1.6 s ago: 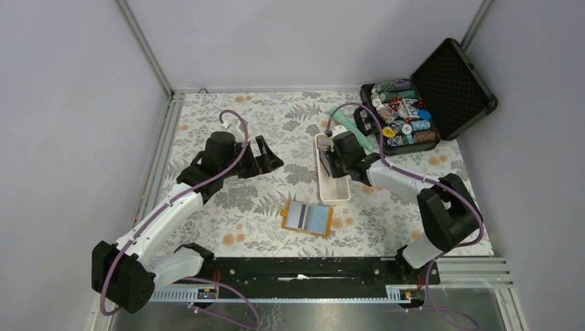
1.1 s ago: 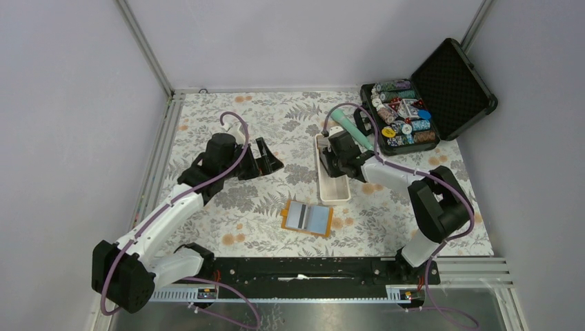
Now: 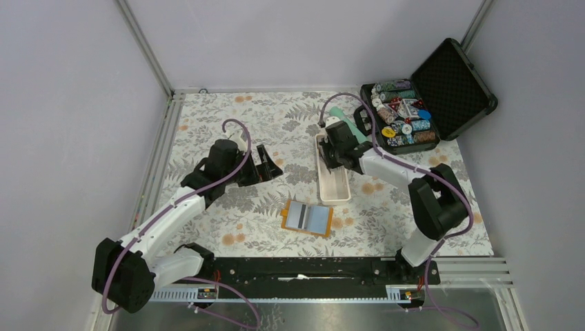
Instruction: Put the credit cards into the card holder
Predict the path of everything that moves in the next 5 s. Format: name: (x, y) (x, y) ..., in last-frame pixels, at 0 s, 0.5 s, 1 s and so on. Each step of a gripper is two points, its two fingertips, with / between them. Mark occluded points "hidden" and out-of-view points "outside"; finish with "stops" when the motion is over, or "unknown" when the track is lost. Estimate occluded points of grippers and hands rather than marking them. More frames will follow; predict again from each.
grey credit card with black stripe: (326, 157) (328, 173) (329, 189) (323, 200) (317, 196) (311, 192) (310, 190) (308, 189) (304, 204) (301, 218) (302, 219)
robot's left gripper: (261, 177)/(282, 171) (269, 195)/(289, 191) (279, 209)/(298, 207) (278, 219)/(297, 217) (280, 207)/(298, 206) (291, 191)/(300, 191) (305, 192)/(307, 192) (307, 191)/(307, 191) (296, 198)/(296, 198) (297, 222)/(297, 222) (303, 220)/(303, 220)
robot's right gripper: (328, 161)/(328, 161) (337, 166)/(337, 166) (331, 190)/(331, 190) (326, 206)/(326, 206) (322, 213)/(322, 213) (314, 188)/(314, 188) (313, 186)/(313, 186) (311, 188)/(311, 188) (320, 194)/(328, 193) (327, 218)/(333, 219) (328, 224)/(334, 224)

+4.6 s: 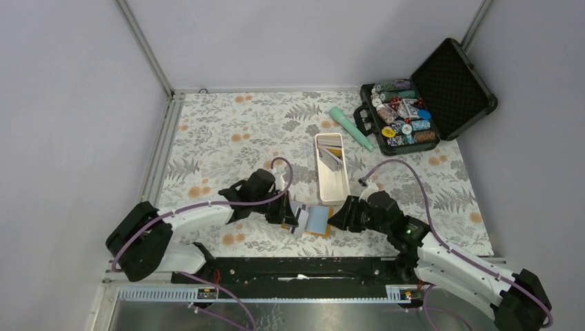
robot's right gripper: (328, 221)/(334, 221) (328, 224)/(334, 224) (327, 223)/(333, 224) (327, 224)/(333, 224) (325, 223)/(331, 224) (323, 222)/(328, 223) (322, 220)/(326, 221) stops

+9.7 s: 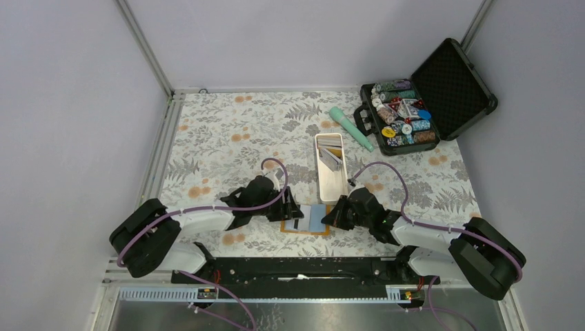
robot's left gripper: (292, 216)/(303, 215) (296, 218)/(306, 217) (295, 218)/(306, 216) (290, 216)/(301, 215) (284, 214)/(299, 212) (284, 213)/(297, 210) (282, 214)/(293, 213) stops
robot's right gripper: (323, 220)/(323, 220) (323, 220)/(323, 220) (323, 220)/(323, 220) (329, 219)/(336, 221) (327, 209)/(334, 210) (312, 216)/(317, 217) (308, 218)/(312, 219) (304, 217)/(307, 217) stops

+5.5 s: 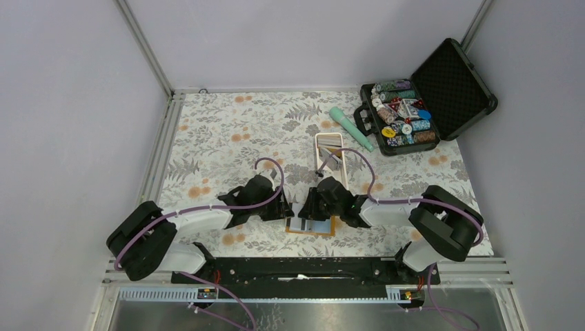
grey credit card with black stripe: (294, 215) (293, 215) (291, 215) (290, 213) (287, 209) (291, 209) (300, 210) (307, 212) (308, 215) stops
robot's left gripper: (284, 215)/(293, 214) (284, 215)/(292, 214) (282, 217)/(287, 216) (282, 213)/(283, 213) (282, 209)/(282, 208) (286, 209)/(286, 209) (297, 211)/(297, 211) (303, 211)/(304, 211) (302, 215)/(302, 215) stops
robot's right gripper: (299, 214)/(302, 215) (297, 214)/(300, 214) (295, 214)/(297, 214) (295, 214)/(297, 214) (298, 207)/(305, 207) (322, 219)/(330, 219) (330, 222)/(338, 223) (329, 221)/(337, 221) (329, 221)/(337, 222) (328, 220)/(336, 221) (325, 220)/(331, 221)

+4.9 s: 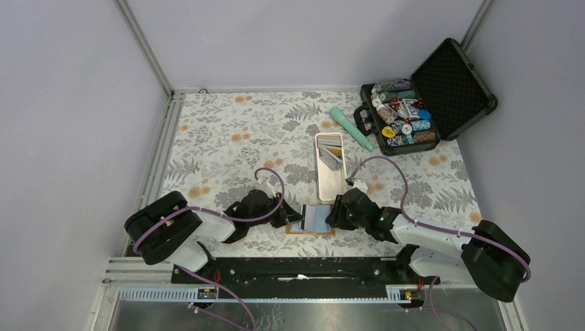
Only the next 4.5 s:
robot's left gripper: (303, 217)/(303, 217) (300, 217)/(300, 217) (299, 218)/(300, 218) (298, 219)/(301, 219) (291, 218)/(302, 216) (290, 217)/(302, 214) (295, 221)/(309, 217) (299, 222)/(313, 218) (301, 220)/(315, 216) (304, 219)/(317, 215)
robot's right gripper: (327, 220)/(334, 221) (322, 219)/(327, 220) (320, 220)/(325, 221) stops

